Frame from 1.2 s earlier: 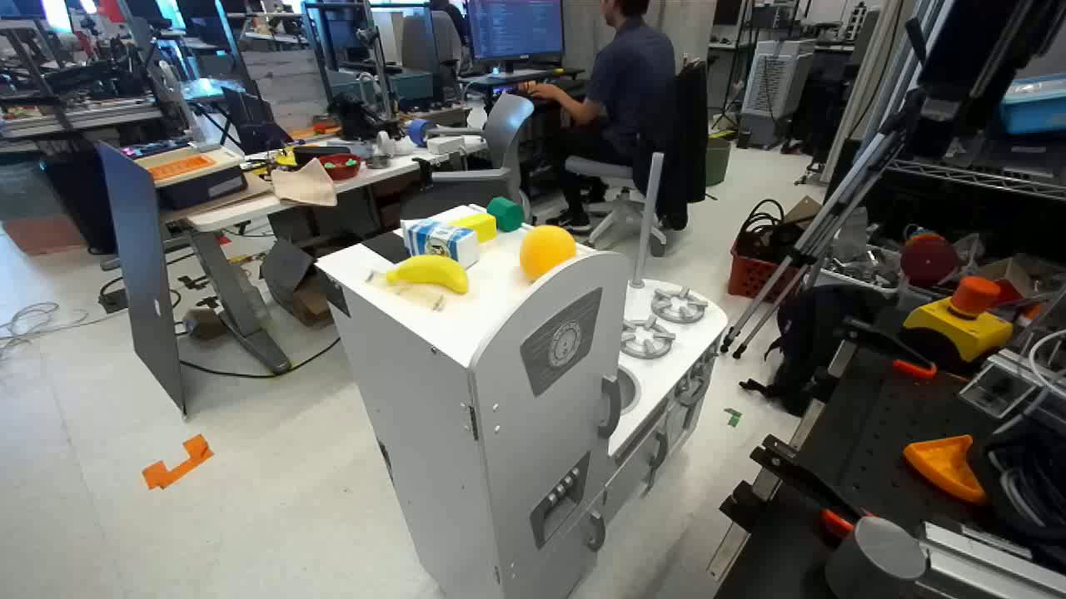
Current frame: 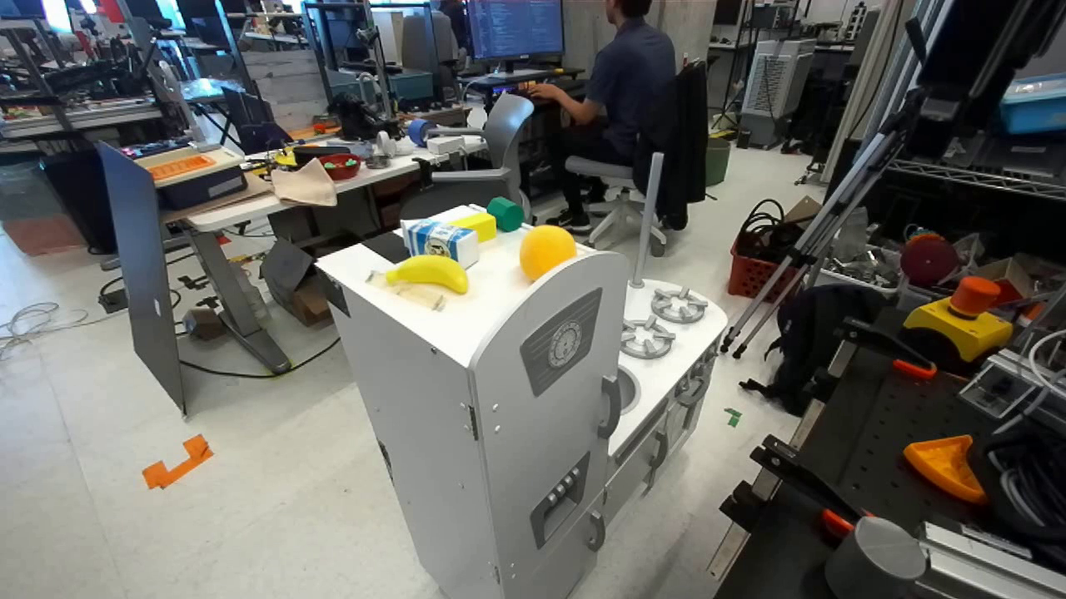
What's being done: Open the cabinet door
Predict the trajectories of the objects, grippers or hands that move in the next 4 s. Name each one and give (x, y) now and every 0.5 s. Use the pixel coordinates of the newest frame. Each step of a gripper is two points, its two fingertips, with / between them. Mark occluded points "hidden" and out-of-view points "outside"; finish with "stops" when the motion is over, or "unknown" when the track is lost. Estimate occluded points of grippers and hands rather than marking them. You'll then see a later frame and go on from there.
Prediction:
gray toy fridge door: (553, 411) (553, 411) (553, 411) (553, 411) (553, 411) (558, 416) (573, 432) (588, 453) (599, 478)
black robot gripper: (918, 156)/(969, 140) (814, 174)/(874, 160) (698, 195)/(768, 183) (584, 200)/(692, 194) (570, 228)/(683, 213) (572, 265)/(676, 242) (593, 295)/(685, 276) (629, 317)/(713, 286) (675, 339)/(743, 295)

